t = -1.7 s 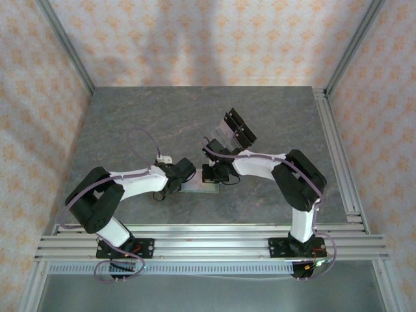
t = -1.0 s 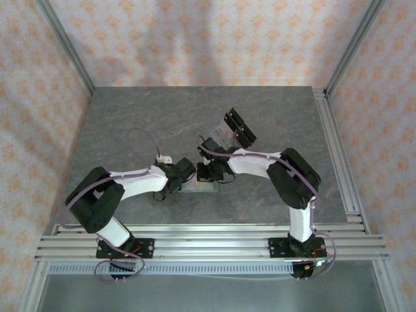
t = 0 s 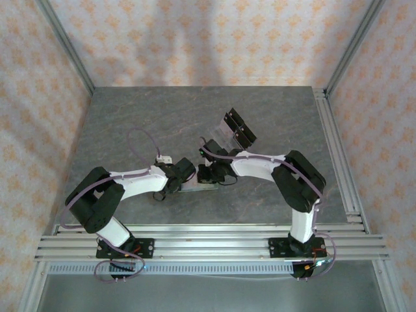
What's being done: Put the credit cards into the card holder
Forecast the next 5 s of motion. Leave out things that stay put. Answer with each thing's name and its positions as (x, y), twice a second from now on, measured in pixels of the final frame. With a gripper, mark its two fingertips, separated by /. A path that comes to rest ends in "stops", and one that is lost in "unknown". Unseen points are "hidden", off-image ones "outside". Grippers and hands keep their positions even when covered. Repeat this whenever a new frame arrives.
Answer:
robot's left gripper: (147, 181)/(170, 180) (147, 181)/(170, 180) (147, 181)/(170, 180) (147, 181)/(170, 180) (147, 181)/(170, 180) (147, 181)/(170, 180) (148, 181)/(170, 180) (148, 181)/(170, 180) (148, 181)/(170, 180) (148, 181)/(170, 180) (152, 173)/(175, 171)
robot's right gripper: (200, 180)/(202, 180) (210, 178)/(211, 178) (197, 171)/(198, 171) (204, 177)/(204, 177) (202, 178)/(202, 178) (202, 177)/(202, 177) (199, 175)/(199, 175) (199, 180)/(199, 180) (197, 181)/(197, 181) (194, 179)/(195, 179) (208, 172)/(219, 171)

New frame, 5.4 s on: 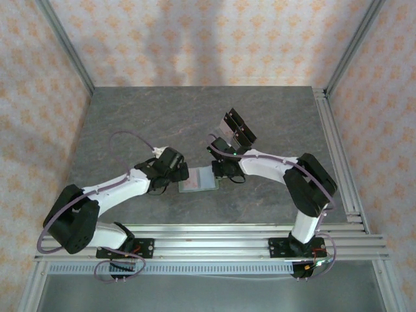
robot's left gripper: (160, 174)/(182, 170) (169, 175)/(191, 171) (172, 176)/(193, 172) (177, 167)/(197, 162) (194, 171)/(214, 166) (194, 166)/(214, 162) (201, 168)/(221, 163) (206, 172)/(227, 167) (197, 160)/(220, 158) (169, 167)/(193, 166) (170, 175)/(193, 176)
robot's right gripper: (219, 172)/(223, 172) (222, 176)/(222, 176) (220, 176)/(220, 176) (219, 176)/(219, 176) (219, 175)/(220, 176) (219, 171)/(226, 172) (230, 169)/(237, 170) (235, 170)/(243, 172) (229, 163)/(237, 165) (211, 161)/(219, 162) (215, 166)/(223, 167)

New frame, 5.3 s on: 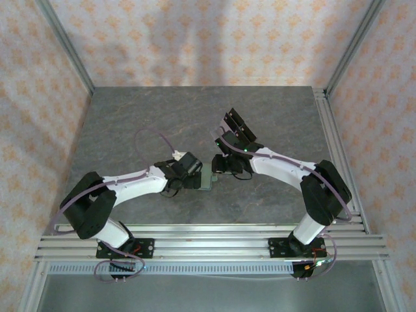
robot's right gripper: (216, 168)/(224, 168) (216, 171)/(224, 171) (216, 174)/(223, 174) (214, 173)/(221, 173) (213, 171)/(220, 171) (215, 173)/(219, 173) (215, 173)/(218, 173) (216, 172)/(218, 172) (217, 172)/(217, 172) (216, 173)/(216, 173) (212, 172)/(212, 172)

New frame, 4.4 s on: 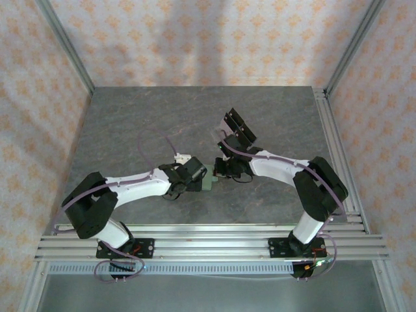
robot's right gripper: (217, 173)/(217, 173) (213, 172)/(213, 172) (209, 172)/(209, 172) (206, 173)/(206, 173) (206, 174)/(207, 174) (207, 172)/(207, 172) (205, 171)/(206, 171) (206, 172)/(206, 172) (205, 173)/(205, 173) stops

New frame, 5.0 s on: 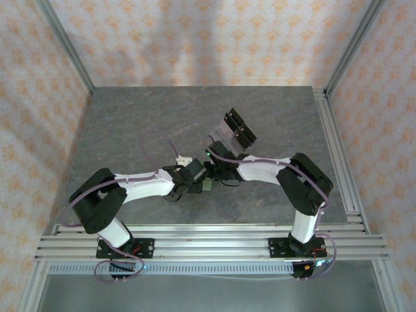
robot's left gripper: (173, 181)/(195, 183) (171, 181)/(194, 183) (168, 182)/(191, 183) (169, 180)/(192, 181) (168, 175)/(192, 175) (168, 175)/(191, 175) (158, 170)/(182, 169) (121, 138)/(148, 134) (107, 154)/(132, 148) (122, 150)/(145, 147) (124, 147)/(147, 145)
robot's right gripper: (205, 175)/(205, 175) (205, 178)/(205, 178) (202, 176)/(206, 176) (204, 175)/(214, 176) (213, 182)/(223, 184) (205, 176)/(216, 178) (208, 165)/(223, 168) (269, 120)/(292, 130) (301, 131)/(323, 143) (287, 147)/(308, 154) (283, 141)/(304, 147)

